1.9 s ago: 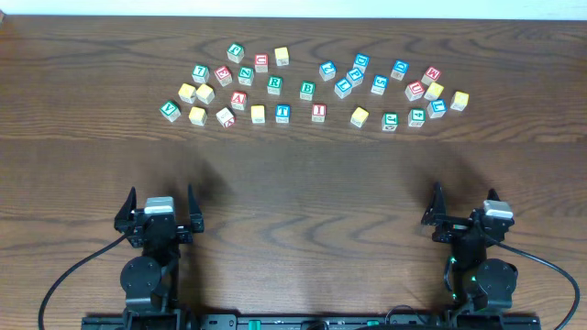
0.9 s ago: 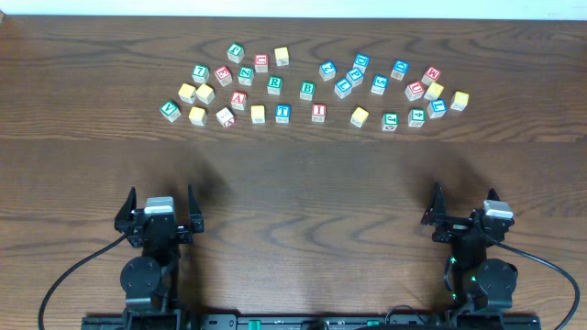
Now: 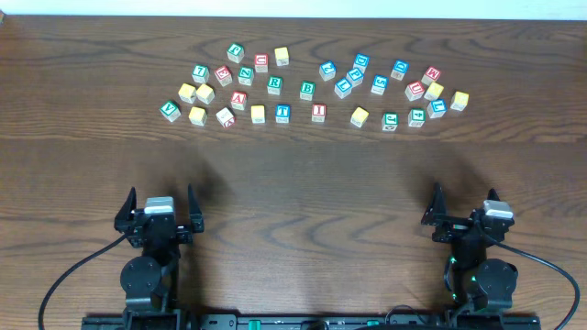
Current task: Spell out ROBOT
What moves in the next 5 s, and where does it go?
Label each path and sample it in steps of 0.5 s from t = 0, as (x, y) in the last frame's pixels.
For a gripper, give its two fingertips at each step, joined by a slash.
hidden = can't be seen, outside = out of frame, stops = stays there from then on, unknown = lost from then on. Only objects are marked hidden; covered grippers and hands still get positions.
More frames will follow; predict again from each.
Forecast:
robot's left gripper: (137, 190)/(188, 186) (137, 190)/(188, 186) (137, 190)/(188, 186) (137, 190)/(188, 186) (137, 190)/(188, 186) (137, 190)/(188, 186) (137, 190)/(188, 186) (140, 189)/(190, 187) (152, 175)/(202, 177) (174, 144)/(221, 153) (171, 135)/(219, 144)
robot's right gripper: (438, 183)/(488, 189) (438, 183)/(488, 189) (438, 183)/(488, 189) (438, 183)/(488, 189) (438, 183)/(488, 189) (438, 183)/(488, 189) (438, 183)/(488, 189) (438, 183)/(488, 189) (438, 183)/(488, 189) (437, 182)/(486, 188) (420, 180)/(468, 176)

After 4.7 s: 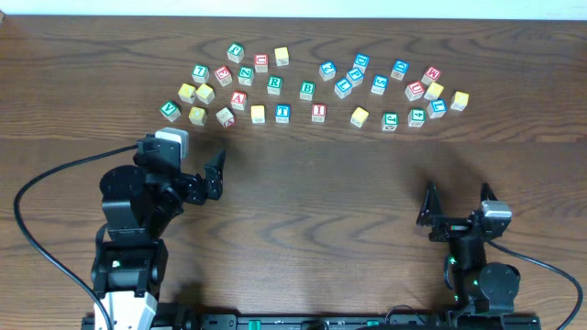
robot's left gripper: (175, 141)/(222, 150) (168, 130)/(217, 139) (169, 118)/(217, 125) (173, 114)/(219, 119) (173, 117)/(219, 122) (149, 110)/(199, 107) (134, 81)/(185, 75) (139, 88)/(188, 81) (139, 89)/(188, 83) (150, 83)/(199, 78) (196, 77)/(238, 73)
robot's right gripper: (431, 181)/(480, 183) (418, 165)/(467, 158) (397, 131)/(439, 123) (369, 120)/(406, 111) (369, 120)/(406, 111) (374, 108)/(414, 103) (364, 75)/(405, 72) (367, 82)/(405, 81) (370, 80)/(406, 83) (368, 82)/(404, 87) (367, 83)/(406, 88)

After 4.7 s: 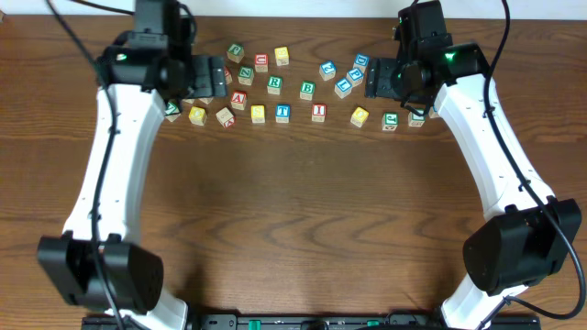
robot's left gripper: (172, 82)/(219, 78) (210, 76)/(252, 72) (231, 82)/(270, 78) (242, 68)/(280, 63) (249, 66)/(285, 65) (253, 67)/(287, 67) (257, 69)/(288, 70) (255, 70)/(286, 71) (258, 79)/(284, 80) (261, 80)/(282, 82) (264, 78)/(280, 79)
robot's right gripper: (368, 82)/(405, 88) (366, 84)/(407, 90) (364, 85)/(410, 91) (365, 91)/(411, 97) stops

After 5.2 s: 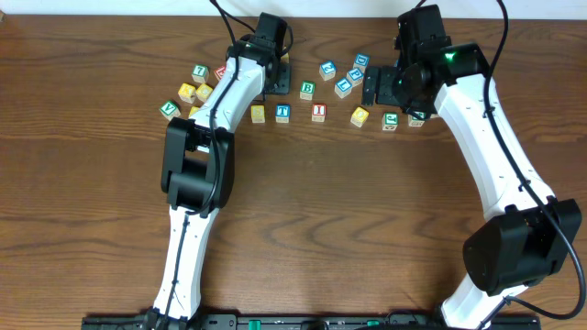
robot's left gripper: (266, 82)/(279, 83) (271, 83)/(281, 84) (271, 75)/(281, 76) (256, 51)/(269, 53) (238, 99)/(251, 99) (246, 149)/(258, 150) (243, 163)/(255, 163) (247, 166)/(258, 166) (250, 166)/(260, 166) stops

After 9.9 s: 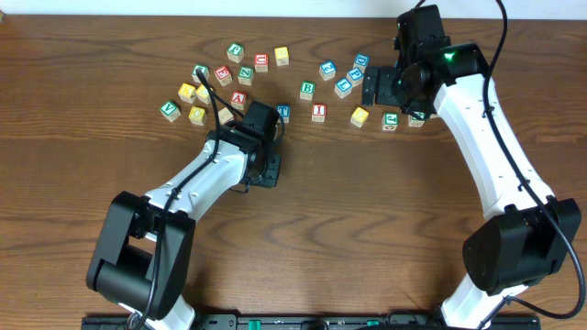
robot's left gripper: (255, 174)/(268, 176) (255, 174)/(268, 176) (251, 169)/(274, 173) (247, 126)/(273, 129) (196, 36)/(227, 34) (191, 45)/(219, 46) (173, 88)/(198, 87) (178, 104)/(202, 103) (185, 115)/(208, 114) stops

